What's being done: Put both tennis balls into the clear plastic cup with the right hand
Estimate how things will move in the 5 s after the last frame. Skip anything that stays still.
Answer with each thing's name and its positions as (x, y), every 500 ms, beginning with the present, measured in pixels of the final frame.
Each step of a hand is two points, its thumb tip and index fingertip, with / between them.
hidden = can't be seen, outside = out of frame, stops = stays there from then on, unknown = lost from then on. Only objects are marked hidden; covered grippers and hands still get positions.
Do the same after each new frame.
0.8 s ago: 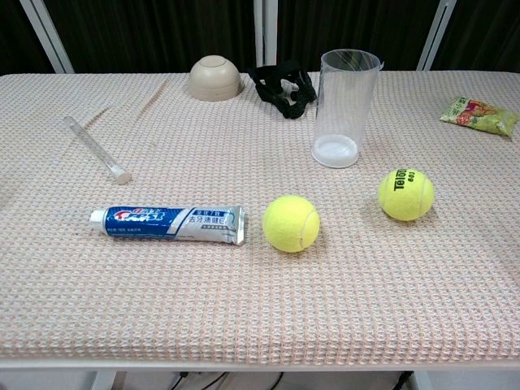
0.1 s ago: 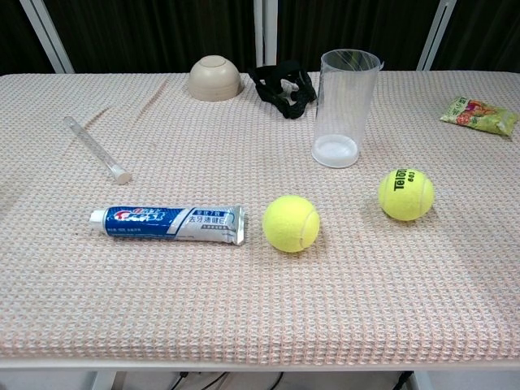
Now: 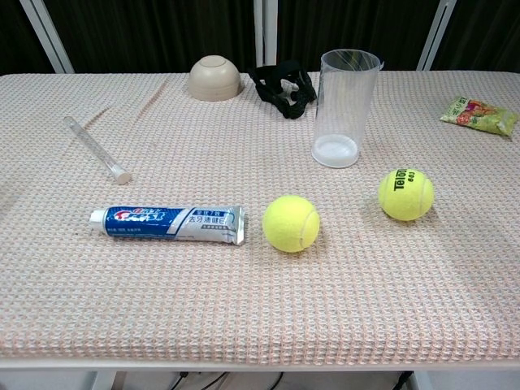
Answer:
yellow tennis ball with black logo: (405, 194) (405, 194) (406, 196) (413, 166) (415, 59) (378, 12) (348, 77) (337, 131) (334, 136) stops
right robot hand: outside (480, 221)/(422, 132) (437, 226)/(391, 164) (413, 197)/(379, 151) (407, 84)/(382, 52) (369, 35)/(350, 0) (351, 51)/(322, 0) (320, 49)/(276, 0) (317, 171)/(248, 87) (318, 236)/(251, 154) (305, 246)/(258, 194)

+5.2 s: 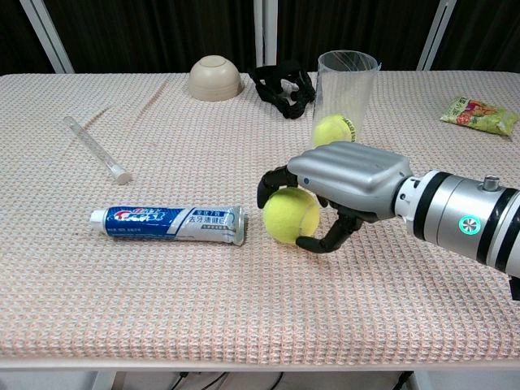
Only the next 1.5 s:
plain yellow tennis ball: (291, 215) (300, 48) (376, 9) (358, 45)
right robot hand: (297, 241)/(261, 206) (301, 81)/(266, 34) (370, 31)/(348, 0) (363, 58)/(335, 0)

